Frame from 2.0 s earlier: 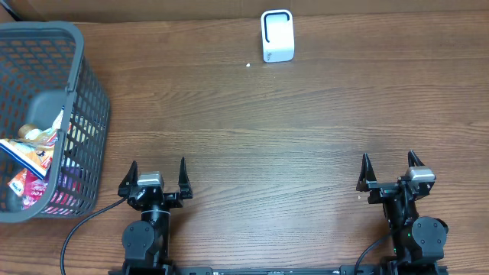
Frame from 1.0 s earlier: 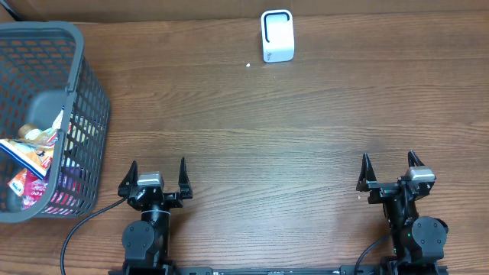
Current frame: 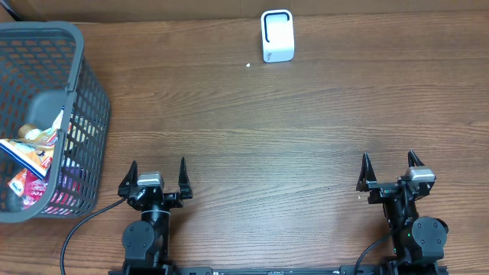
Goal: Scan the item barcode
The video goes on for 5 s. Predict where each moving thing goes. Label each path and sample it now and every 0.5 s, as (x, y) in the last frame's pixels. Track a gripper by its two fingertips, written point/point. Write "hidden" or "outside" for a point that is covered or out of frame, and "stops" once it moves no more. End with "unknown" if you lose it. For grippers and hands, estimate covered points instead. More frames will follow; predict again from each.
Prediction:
robot's left gripper: (137, 163)/(177, 159) (137, 163)/(177, 159) (145, 149)/(188, 154) (112, 145)/(170, 153) (117, 87)/(175, 104) (87, 89)/(148, 93) outside outside outside/(16, 124) (14, 167)/(37, 132) (27, 165)/(51, 132)

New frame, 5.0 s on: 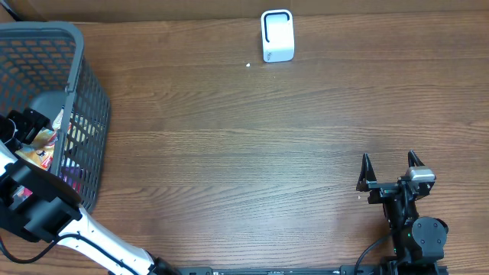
yellow packet with blue edges: (49, 142) (58, 130) (64, 127) (69, 125) (72, 122) (69, 119) (47, 97) (58, 119) (68, 126) stops
pink and purple packet: (50, 189) (50, 189) (50, 189) (50, 189) (52, 188) (57, 185) (58, 183) (58, 183) (58, 182) stops
white tube with gold cap: (53, 136) hidden hidden hidden hidden (58, 131) (43, 130) (50, 144) (57, 147) stops
robot's left gripper: (27, 165)/(51, 132) (35, 157)/(59, 127) (42, 157)/(65, 127) (52, 152)/(71, 128) (66, 136)/(66, 135) (55, 130)/(55, 130) (24, 106)/(24, 106) (42, 130)/(42, 130) (47, 134)/(47, 134) (36, 111)/(36, 111) outside

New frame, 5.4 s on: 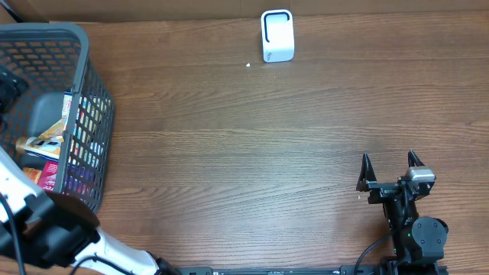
grey plastic basket: (50, 123) (50, 123) (50, 123) (50, 122) (50, 121) (48, 118) (48, 118) (47, 116) (47, 114) stops
yellow packet with blue edges: (65, 129) (67, 128) (69, 128) (71, 128) (73, 128) (72, 125) (71, 123) (63, 115) (53, 107) (43, 98) (42, 71)
pink and purple packet: (63, 180) (63, 180) (62, 179) (62, 178) (61, 177) (59, 176) (58, 174) (56, 175) (54, 176) stops
small orange tissue pack: (28, 181) (28, 181) (28, 181) (28, 181) (28, 181) (26, 179) (25, 178) (23, 177) (21, 175) stops
robot's left gripper: (3, 116)/(23, 86) (45, 125)/(71, 98) (62, 141)/(87, 118) (66, 145)/(89, 125) (82, 133)/(82, 133) (71, 135)/(77, 128) (66, 142)/(92, 118) (72, 147)/(100, 127) (82, 139)/(83, 139) (49, 111)/(49, 111) (12, 80)/(12, 80)

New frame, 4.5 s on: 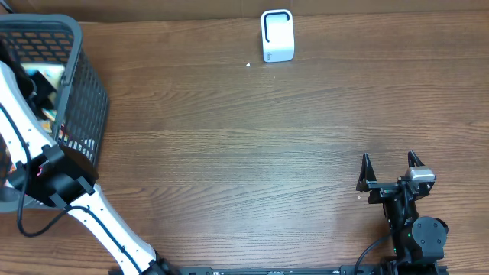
yellow packet with blue edges: (43, 98) (42, 71) (41, 44) (208, 47) (276, 97) (281, 109) (287, 121) stops
robot's left gripper: (49, 111)/(49, 111) (12, 80)/(12, 80) (47, 33)/(47, 33) (214, 57)/(215, 57) (269, 109)/(271, 109) (255, 107)/(274, 110) (167, 41)/(191, 38) outside (23, 139)/(23, 139) (45, 141)/(45, 141) (57, 132)/(57, 132)

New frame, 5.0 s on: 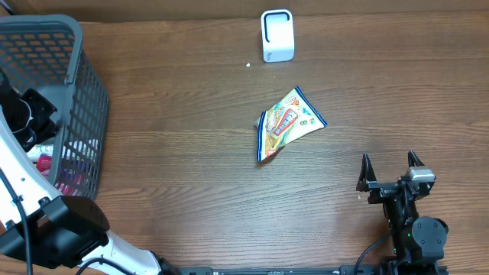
robot's left gripper: (57, 132)/(57, 132) (47, 126)/(49, 123) outside/(24, 118) (30, 163)/(52, 131) (53, 165)/(73, 139) (49, 172)/(68, 149) (46, 180)/(65, 158) (57, 170)/(58, 170) (36, 141)/(36, 141) outside/(15, 99) (46, 169)/(67, 136)

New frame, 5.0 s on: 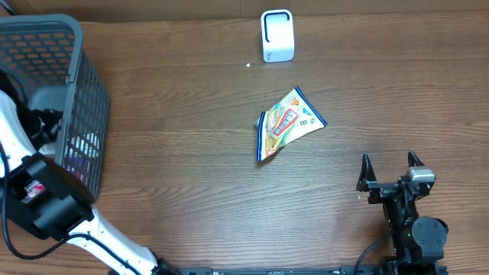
pink and purple packet: (55, 176) (55, 176) (50, 168) (33, 138) (39, 84) (144, 71) (212, 70) (225, 89) (238, 107) (243, 115) (243, 115)
robot's left gripper: (46, 169)/(67, 136) (61, 181)/(80, 154) (67, 171)/(67, 171) (41, 137)/(41, 137) (12, 56)/(12, 56) (155, 24)/(156, 24) (234, 89)/(234, 89) (229, 101)/(259, 100) (173, 71)/(204, 64) (1, 109)/(35, 65) outside/(13, 96)

